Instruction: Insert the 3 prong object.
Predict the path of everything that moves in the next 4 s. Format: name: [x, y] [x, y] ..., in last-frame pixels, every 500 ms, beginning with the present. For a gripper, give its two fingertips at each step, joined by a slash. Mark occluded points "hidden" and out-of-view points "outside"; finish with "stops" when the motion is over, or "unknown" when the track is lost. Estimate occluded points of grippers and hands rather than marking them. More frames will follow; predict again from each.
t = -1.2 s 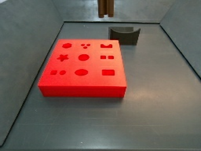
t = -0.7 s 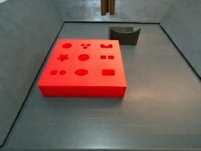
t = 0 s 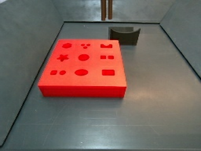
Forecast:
brown three-prong peg: [106, 2] [98, 6] [89, 12] [85, 20] [88, 21] [88, 25] [88, 29] [87, 34] [86, 40]
gripper: outside outside/[92, 0] [92, 5]/[84, 8] [88, 12]/[81, 16] [91, 15]/[83, 19] [90, 22]/[83, 26] [88, 25]/[81, 29] [90, 28]/[84, 32] [89, 38]/[83, 42]

